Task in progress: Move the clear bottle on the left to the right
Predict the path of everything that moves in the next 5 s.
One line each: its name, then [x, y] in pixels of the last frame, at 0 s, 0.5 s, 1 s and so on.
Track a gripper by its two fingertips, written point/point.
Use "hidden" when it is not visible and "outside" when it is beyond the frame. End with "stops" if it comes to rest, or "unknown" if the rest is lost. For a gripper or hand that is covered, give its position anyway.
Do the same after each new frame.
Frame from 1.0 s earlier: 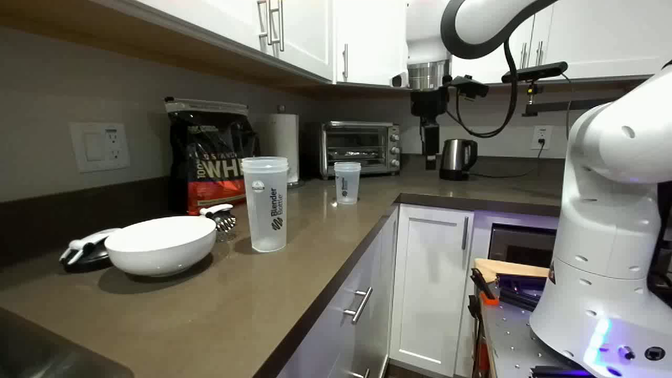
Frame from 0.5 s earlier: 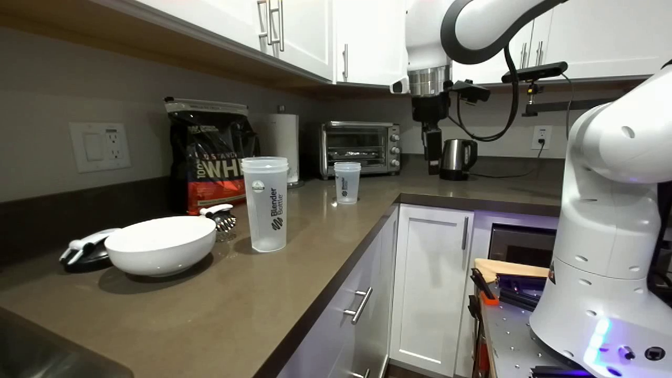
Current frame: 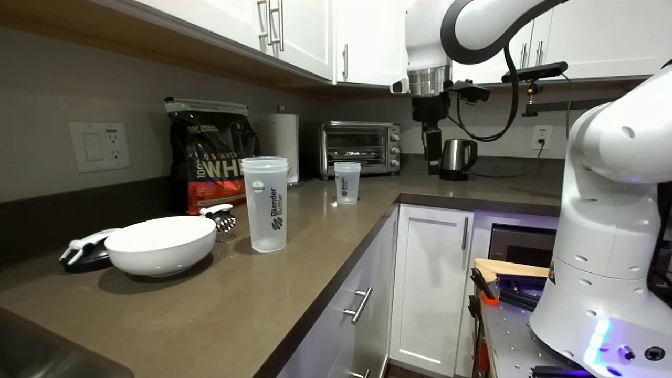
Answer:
tall clear Blender Bottle: [267, 204] [267, 204] [267, 204] [267, 204] [267, 204] [267, 204] [267, 204] [267, 204] [267, 204] [265, 203] [287, 194]
gripper: [429, 160]/[433, 174] [418, 154]/[422, 168] [384, 147]/[386, 159] [358, 149]/[350, 157] [347, 149]/[337, 156] [341, 151]/[331, 157] [313, 143]/[296, 145] [291, 152]/[267, 153] [282, 171]/[265, 173] [277, 174]/[274, 174] [295, 168]/[293, 168]

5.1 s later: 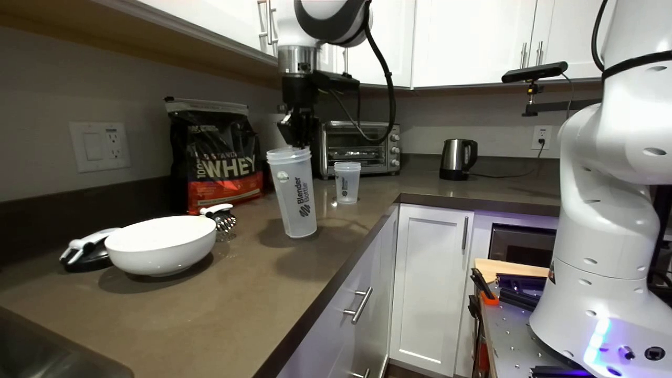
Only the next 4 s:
tall clear Blender Bottle: [294, 191] [321, 183] [338, 187] [339, 184] [340, 186] stops
gripper: [302, 163]/[300, 163] [330, 157]/[328, 157] [348, 162]/[346, 163] [351, 160]/[349, 160] [352, 163]/[350, 163] [354, 164]/[349, 164] [357, 156]/[340, 158] [355, 136]/[332, 139] unknown

